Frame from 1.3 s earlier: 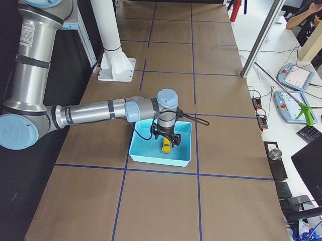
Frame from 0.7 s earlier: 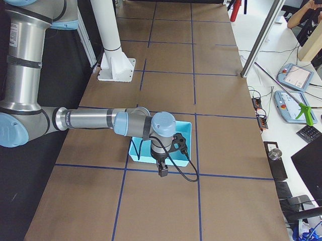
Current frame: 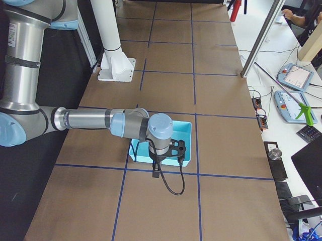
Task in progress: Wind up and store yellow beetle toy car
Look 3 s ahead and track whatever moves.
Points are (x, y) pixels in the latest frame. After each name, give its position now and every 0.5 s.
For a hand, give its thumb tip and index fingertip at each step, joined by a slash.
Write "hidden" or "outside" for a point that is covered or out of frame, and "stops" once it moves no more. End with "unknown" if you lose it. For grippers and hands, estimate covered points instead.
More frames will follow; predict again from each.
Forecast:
human hand: (283, 12)/(280, 12) (282, 18)/(279, 17) (282, 16)/(278, 15) (294, 13)/(292, 13) (311, 10)/(313, 11) (318, 8)/(321, 8) (318, 7)/(321, 6)

